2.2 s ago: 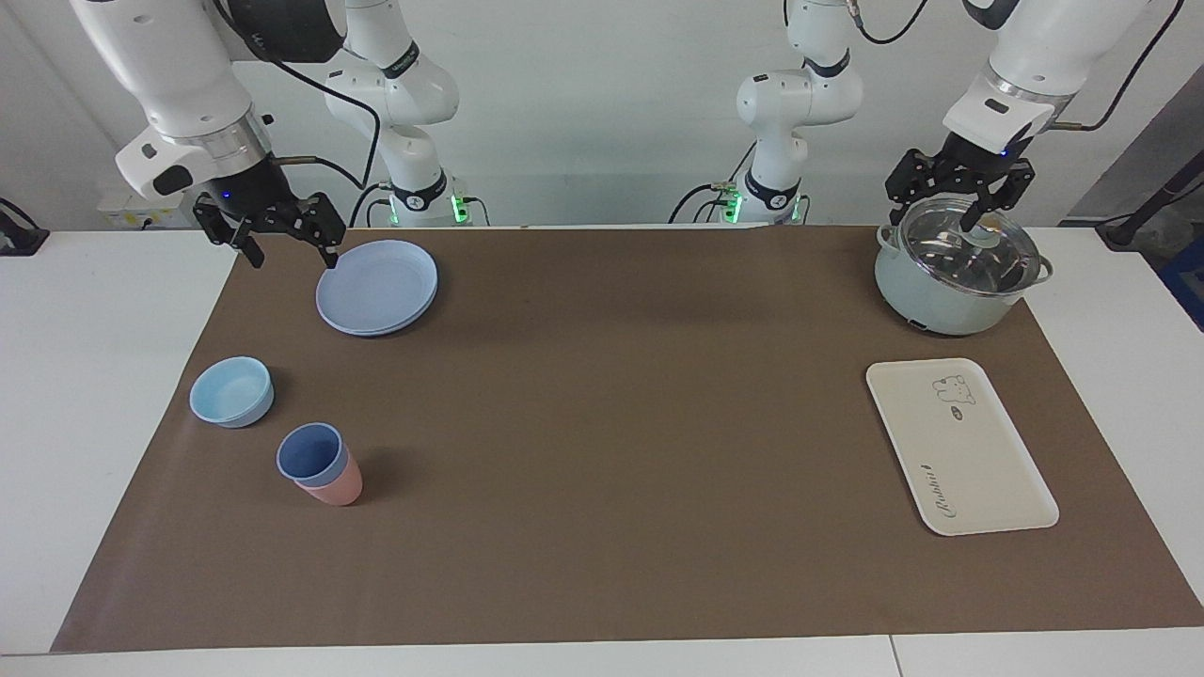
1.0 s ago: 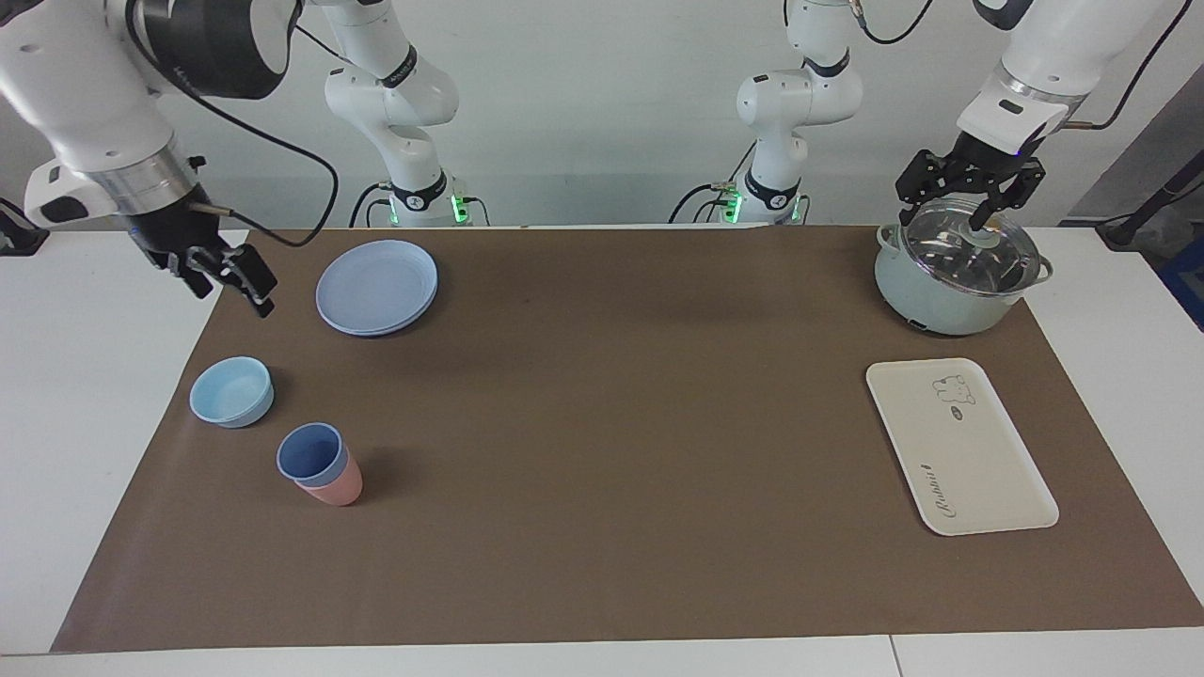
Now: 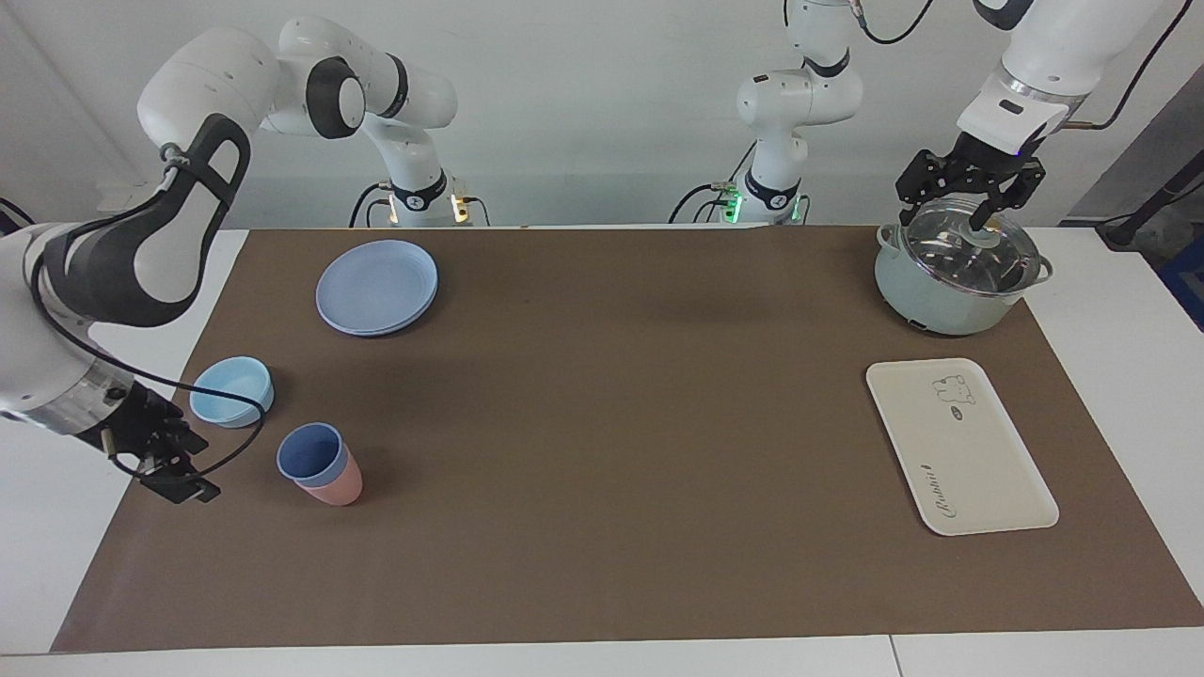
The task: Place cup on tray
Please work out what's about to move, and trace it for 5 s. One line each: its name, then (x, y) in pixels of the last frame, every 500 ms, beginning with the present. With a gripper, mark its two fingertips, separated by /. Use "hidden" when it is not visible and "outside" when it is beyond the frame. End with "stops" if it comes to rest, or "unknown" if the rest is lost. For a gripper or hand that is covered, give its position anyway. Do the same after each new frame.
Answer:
blue cup: (320, 464) (320, 464) (320, 464) (320, 464) (320, 464) (320, 464) (324, 460) (329, 453) (355, 439) (417, 401) (497, 346)
pink cup: (327, 474) (327, 474) (327, 474) (327, 474) (327, 474) (327, 474) (331, 472) (337, 468) (362, 456) (421, 420) (496, 369)
robot's left gripper: (910, 220)/(976, 223) (910, 220)/(976, 223) (910, 220)/(976, 223) (910, 220)/(976, 223) (910, 220)/(976, 223) (910, 220)/(976, 223) (910, 220)/(976, 223) (910, 220)/(976, 223) (910, 220)/(976, 223) (910, 220)/(976, 223) (838, 216)/(904, 221)
robot's right gripper: (203, 451)/(214, 495) (251, 467)/(250, 516) (272, 457)/(263, 509) (299, 443)/(293, 496) (308, 446)/(300, 499) (320, 449)/(312, 502) (335, 450)/(324, 503) (348, 443)/(337, 495) (372, 437)/(365, 481) (437, 398)/(436, 442) (503, 340)/(504, 387)

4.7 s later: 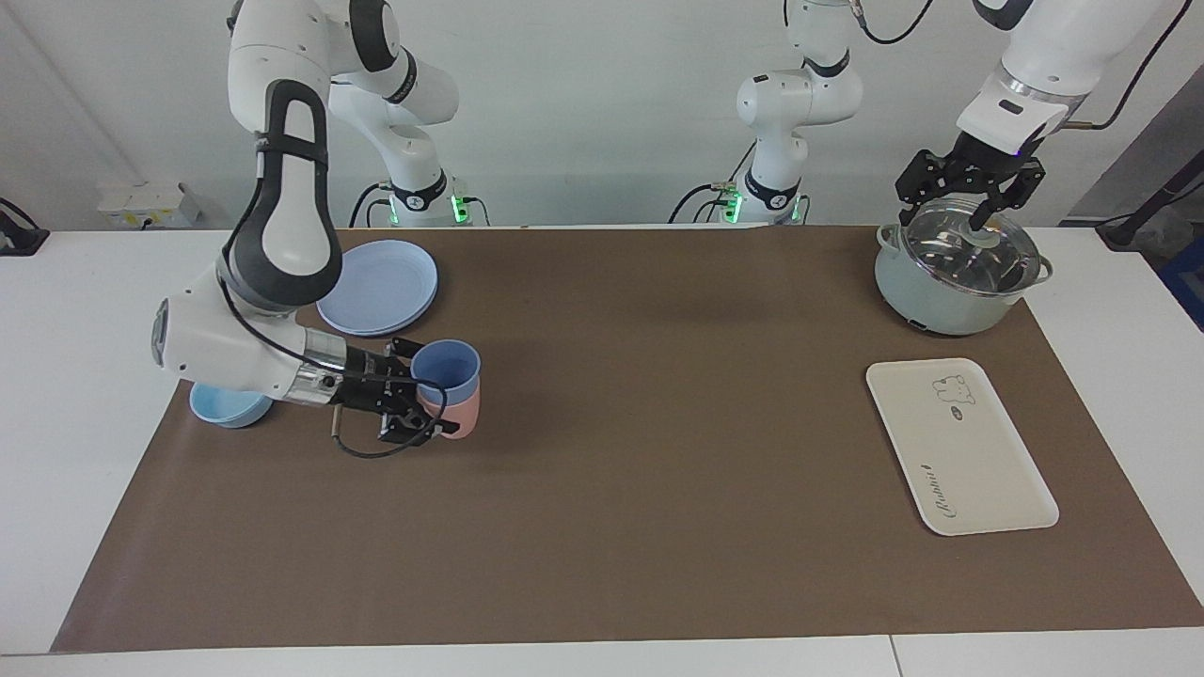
blue cup: (448, 382) (535, 319) (551, 309) (559, 305) (559, 305) (574, 285) (629, 267) (772, 303) (933, 364) (987, 409) (977, 414)
pink cup: (450, 402) (532, 343) (544, 331) (551, 325) (551, 325) (549, 325) (516, 335) (442, 361) (408, 394) (392, 405) (383, 408)
robot's left gripper: (906, 219)/(972, 223) (764, 223)/(828, 222) (656, 240)/(697, 238) (583, 303)/(617, 297) (587, 305)/(597, 304) (603, 284)/(605, 284) (657, 243)/(659, 243) (829, 300)/(831, 299) (1016, 371)/(1018, 371) (1041, 409)/(1043, 408) (1003, 400)/(1008, 397)
robot's right gripper: (467, 372)/(468, 419) (531, 319)/(533, 366) (548, 305)/(551, 352) (550, 304)/(554, 351) (550, 305)/(553, 352) (546, 307)/(548, 354) (527, 314)/(526, 361) (432, 347)/(427, 393) (418, 387)/(414, 428) (399, 391)/(394, 432) (385, 388)/(379, 435)

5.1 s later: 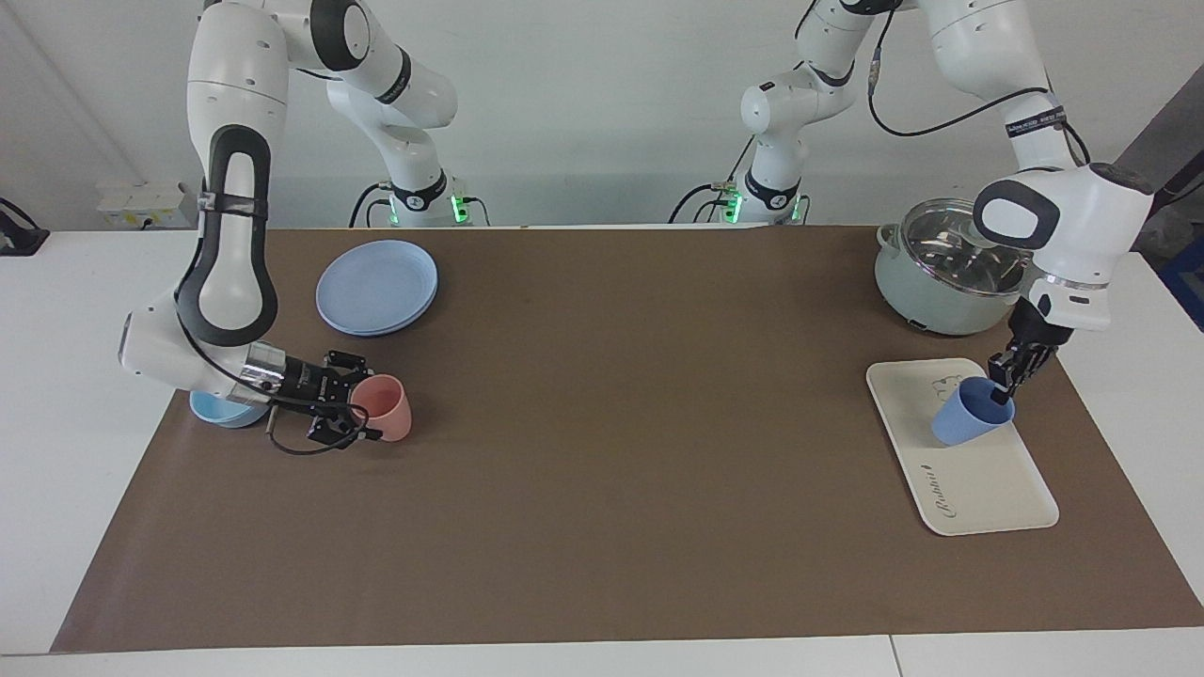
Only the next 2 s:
robot's left gripper: (1001, 400)/(1012, 395) (1005, 367)/(1056, 356) (913, 280)/(978, 281) (879, 260)/(941, 266) (883, 247)/(948, 250)
robot's right gripper: (377, 390)/(370, 436) (349, 387)/(348, 429) (290, 362)/(316, 390) (295, 319)/(343, 330) (262, 278)/(323, 287)

